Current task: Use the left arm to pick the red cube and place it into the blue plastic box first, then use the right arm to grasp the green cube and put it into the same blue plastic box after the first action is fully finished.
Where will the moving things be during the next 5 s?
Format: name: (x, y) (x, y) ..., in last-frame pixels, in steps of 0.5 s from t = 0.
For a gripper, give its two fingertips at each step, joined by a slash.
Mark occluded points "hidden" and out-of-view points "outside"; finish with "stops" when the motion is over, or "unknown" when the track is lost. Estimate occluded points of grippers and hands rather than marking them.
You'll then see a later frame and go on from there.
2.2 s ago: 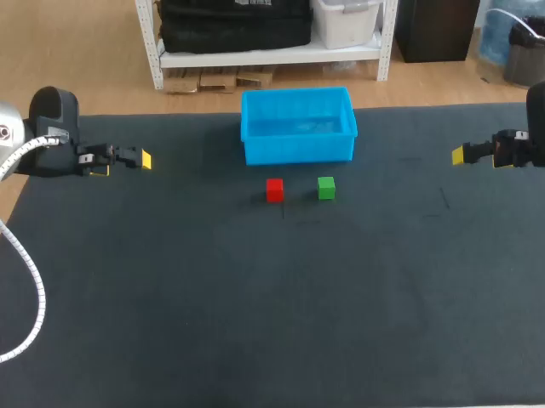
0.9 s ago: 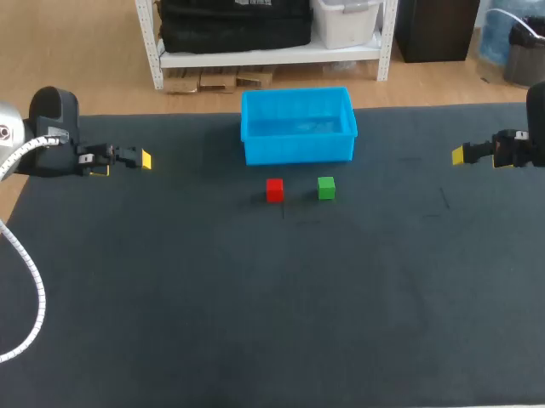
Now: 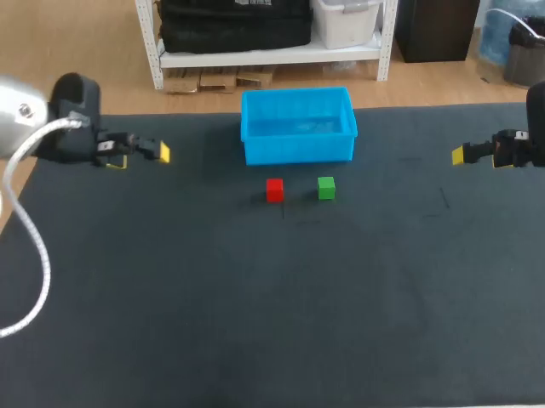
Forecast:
robot's left gripper: (123, 163)/(163, 158) (179, 162)/(224, 157) (195, 162)/(241, 160) (196, 162)/(242, 160) (207, 159)/(254, 156) (231, 157)/(278, 154) (241, 167)/(287, 165) (246, 181)/(290, 178) (243, 189)/(287, 186) (246, 191)/(288, 189) (262, 192)/(277, 192)

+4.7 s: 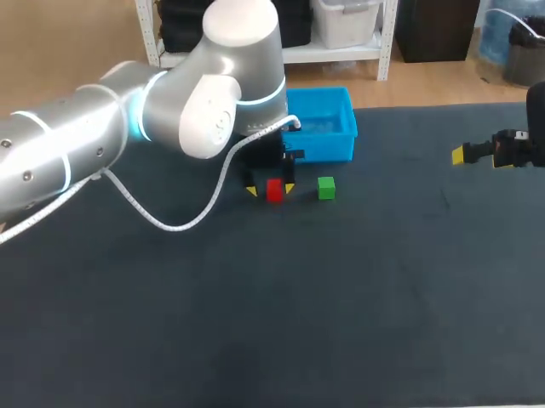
red cube: (274, 190) (272, 191) (277, 161) (269, 138) (255, 137) (250, 139) (257, 121) (267, 113) (274, 116) (274, 121) (281, 140)
robot's left gripper: (254, 192)/(283, 190) (263, 192)/(278, 191) (268, 164)/(283, 163) (262, 138)/(278, 139) (250, 133)/(264, 136) (244, 136)/(258, 139) (252, 118)/(265, 122) (262, 110)/(275, 114) (270, 115)/(282, 117) (269, 120)/(282, 122) (265, 120)/(288, 125)

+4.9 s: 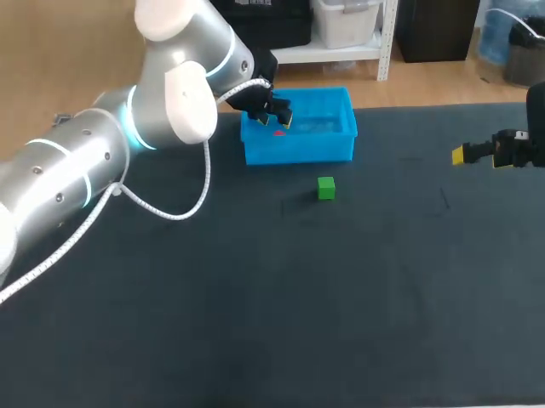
robot's left gripper: (267, 122)/(285, 125) (265, 104)/(300, 111) (257, 114)/(294, 123) (226, 133)/(265, 144) (193, 156)/(233, 168) stops
robot's right gripper: (454, 161)/(492, 164) (454, 161)/(492, 164) (454, 161)/(492, 164) (454, 161)/(492, 164) (454, 161)/(492, 164) (454, 161)/(492, 164) (430, 153)/(469, 144) (379, 151)/(424, 140) (370, 149)/(416, 137) (364, 157)/(409, 144) (332, 163)/(381, 153)

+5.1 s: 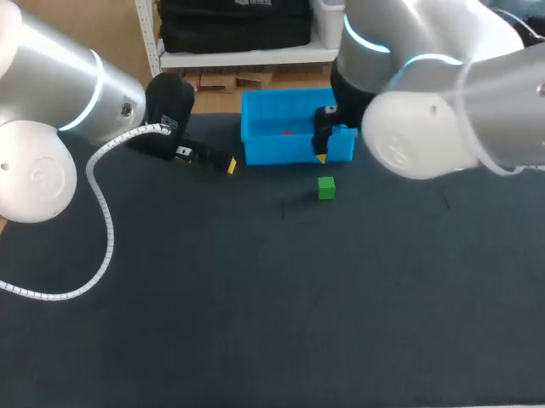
green cube: (326, 188) (326, 188) (326, 188) (326, 188) (327, 188) (329, 188) (331, 182) (332, 149) (336, 126) (338, 118) (329, 111)
robot's right gripper: (325, 161)/(374, 153) (312, 162)/(361, 157) (311, 176)/(358, 171) (311, 186)/(354, 182) (308, 187)/(351, 182) (311, 191)/(349, 186) (323, 188)/(338, 187) (322, 158)/(337, 156) (324, 124)/(341, 123) (330, 123)/(346, 122) (319, 121)/(334, 119)

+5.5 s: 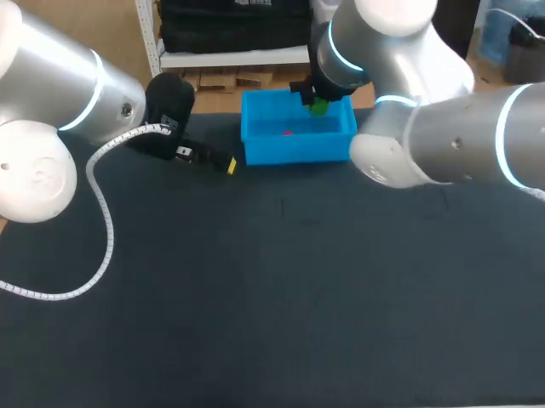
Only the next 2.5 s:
green cube: (319, 105) hidden hidden hidden hidden (321, 139)
robot's right gripper: (310, 105)/(324, 103) (309, 104)/(323, 102) (313, 111)/(327, 110) (316, 116)/(330, 114) (305, 114)/(338, 110) (303, 100)/(344, 96)

